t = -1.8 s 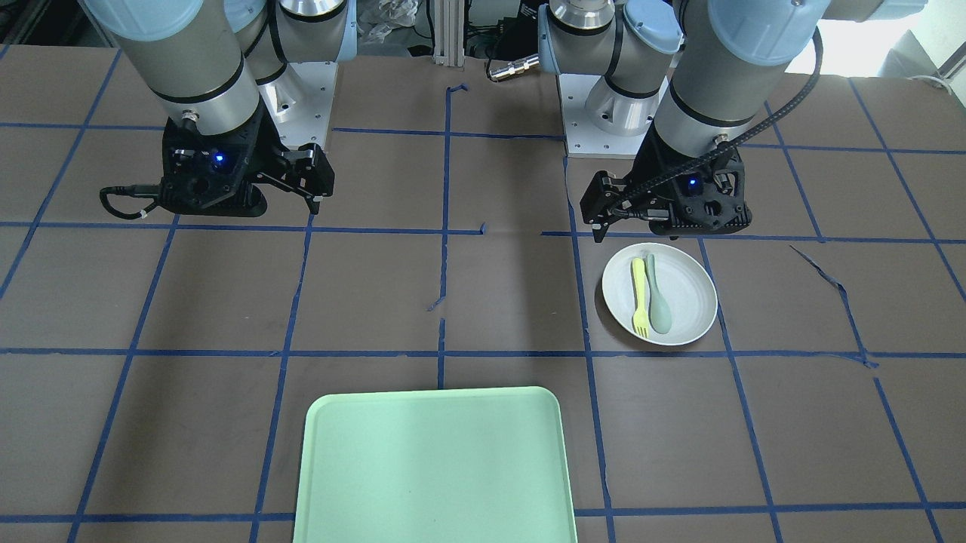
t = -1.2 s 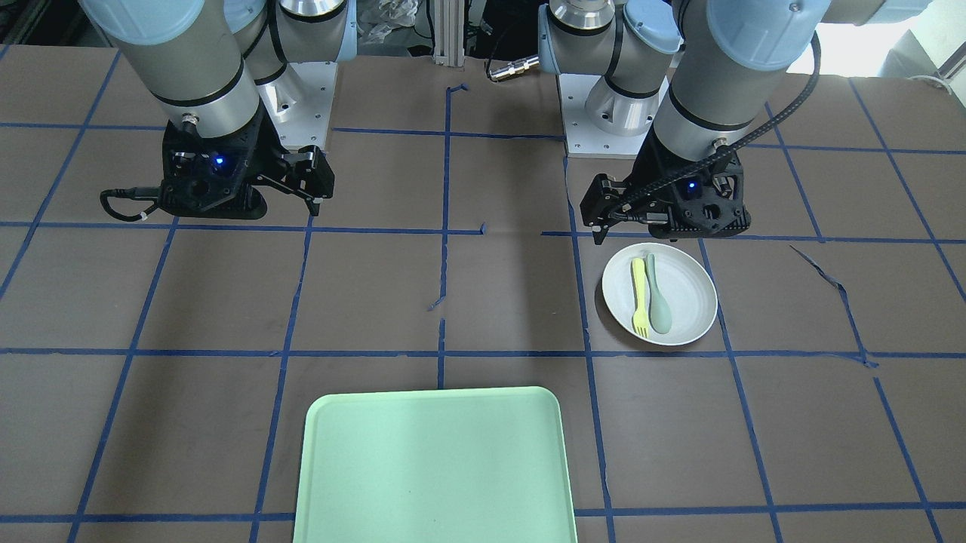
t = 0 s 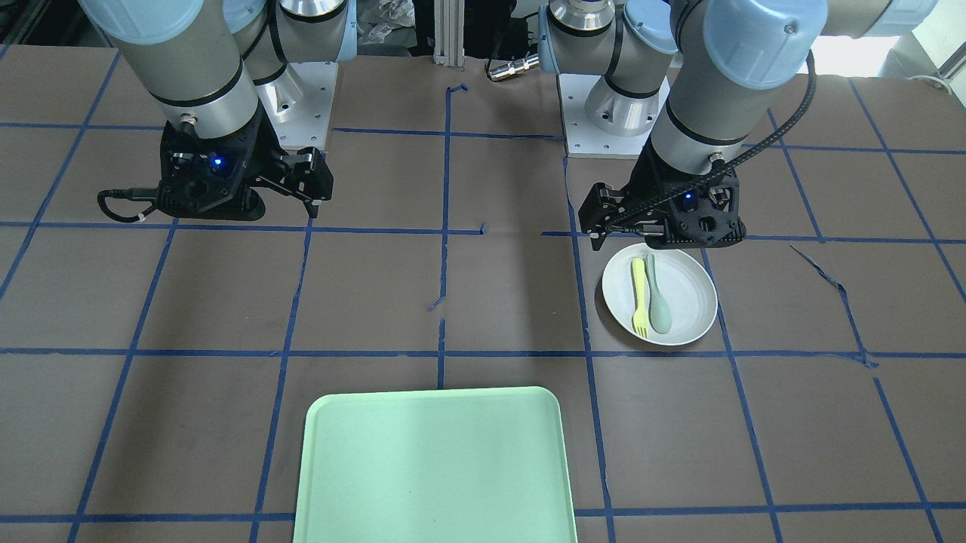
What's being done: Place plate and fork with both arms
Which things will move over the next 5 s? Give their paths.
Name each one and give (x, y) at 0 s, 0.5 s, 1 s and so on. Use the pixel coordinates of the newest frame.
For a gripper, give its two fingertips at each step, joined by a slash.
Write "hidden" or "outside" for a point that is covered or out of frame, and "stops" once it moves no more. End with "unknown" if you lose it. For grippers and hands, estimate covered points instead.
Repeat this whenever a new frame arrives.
white round plate: (660, 294) (660, 294) (660, 294) (660, 294) (660, 294) (661, 296) (662, 299) (614, 342) (544, 402) (474, 462) (434, 482)
yellow plastic fork: (640, 297) (640, 297) (640, 297) (640, 297) (640, 297) (641, 300) (642, 303) (595, 348) (525, 410) (456, 472) (415, 494)
pale green spoon: (657, 296) (657, 296) (657, 296) (657, 296) (657, 296) (658, 298) (659, 301) (612, 343) (543, 402) (475, 461) (435, 481)
robot's left gripper: (663, 243)/(596, 246) (668, 244)/(602, 247) (749, 268)/(691, 271) (756, 284)/(710, 282) (727, 288)/(691, 283) (713, 291)/(693, 287) (712, 295)/(711, 294) (719, 313)/(717, 313) (632, 387)/(630, 387) (541, 451)/(538, 451) (501, 468)/(498, 468)
robot's right gripper: (313, 213)/(239, 210) (313, 215)/(239, 212) (311, 222)/(238, 219) (310, 226)/(237, 223) (311, 229)/(239, 226) (312, 231)/(241, 228) (312, 232)/(240, 229) (308, 232)/(236, 229) (311, 235)/(239, 231) (313, 237)/(242, 233) (314, 241)/(244, 238)

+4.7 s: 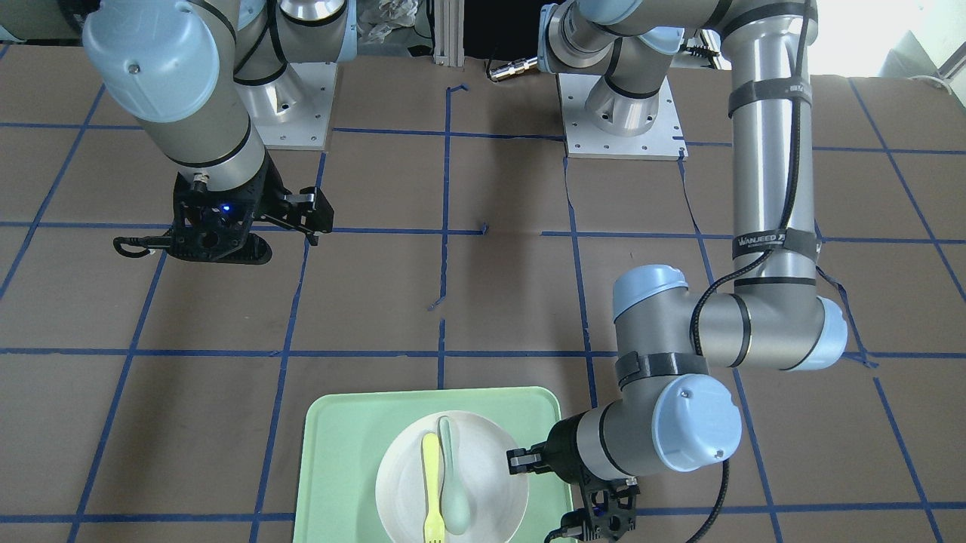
white round plate: (451, 481) (425, 483) stops
yellow plastic fork: (433, 492) (407, 494) stops
pale green spoon: (453, 480) (427, 481) stops
robot's left gripper: (523, 461)/(521, 461) (493, 467)/(490, 467) (490, 466)/(479, 467) (552, 437)/(495, 440) (658, 337)/(591, 338) (671, 283)/(604, 284) stops
robot's right gripper: (313, 239)/(243, 235) (314, 243)/(244, 239) (314, 255)/(243, 251) (317, 339)/(244, 335) (360, 446)/(307, 446) (400, 480)/(365, 482) (416, 477)/(384, 480) stops

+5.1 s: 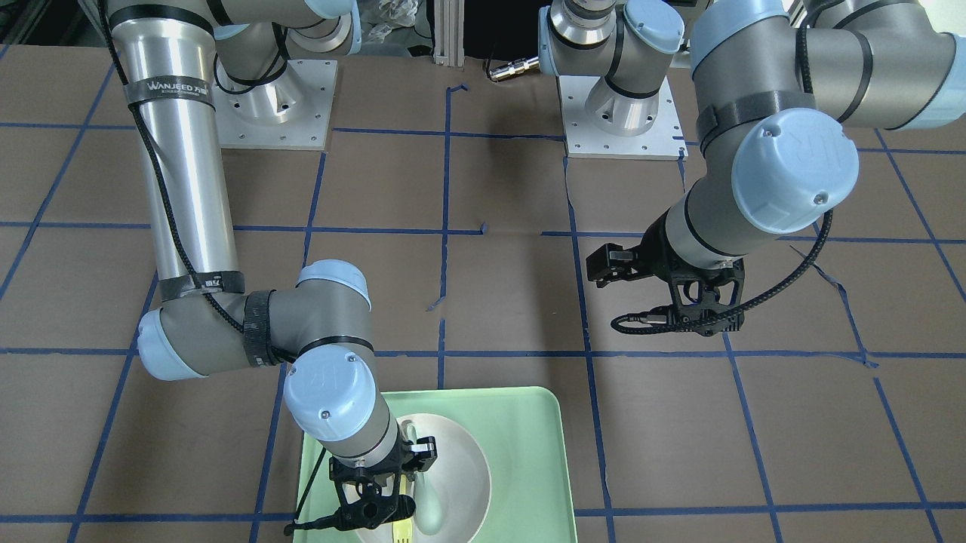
yellow plastic fork: (400, 492) (398, 494) (382, 495) (351, 495) (326, 489) stops
robot's left gripper: (666, 279)/(601, 281) (667, 279)/(602, 280) (667, 279)/(602, 280) (667, 279)/(602, 280) (665, 278)/(601, 280) (664, 278)/(599, 280) (666, 282)/(600, 285) (661, 274)/(594, 284) (665, 276)/(595, 277) (667, 261)/(597, 265) (660, 259)/(591, 263)
robot's right gripper: (410, 474)/(386, 479) (404, 474)/(389, 477) (401, 475)/(388, 477) (359, 483)/(345, 484) (333, 470)/(320, 471) (344, 461)/(302, 464) (313, 392)/(242, 394) (295, 267)/(217, 266) (311, 221)/(236, 219) (310, 219)/(236, 214) (307, 217)/(232, 212)

